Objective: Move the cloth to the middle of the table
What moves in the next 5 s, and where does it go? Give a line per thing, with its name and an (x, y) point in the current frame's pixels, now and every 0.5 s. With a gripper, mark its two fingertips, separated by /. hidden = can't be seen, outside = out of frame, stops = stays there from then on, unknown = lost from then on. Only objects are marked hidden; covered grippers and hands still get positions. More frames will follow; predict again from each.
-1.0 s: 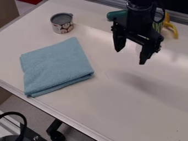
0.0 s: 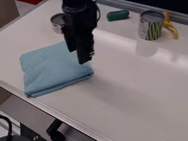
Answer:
folded blue cloth: (55, 67) (55, 67) (55, 67) (57, 67) (66, 66) (75, 61) (80, 58) (89, 55) (97, 51) (102, 47) (101, 48)
black robot gripper: (71, 52)/(81, 64) (55, 53)/(59, 63) (53, 61)/(55, 67) (57, 67)/(59, 70) (72, 66)/(74, 67) (83, 59)/(86, 60) (90, 54)/(93, 54) (96, 49)/(99, 49) (103, 45)/(106, 45) (108, 41)/(111, 41) (107, 36)/(111, 36)

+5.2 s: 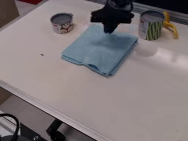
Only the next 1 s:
black robot gripper: (107, 33)/(110, 34) (112, 26)/(115, 26) (108, 34)/(118, 35)

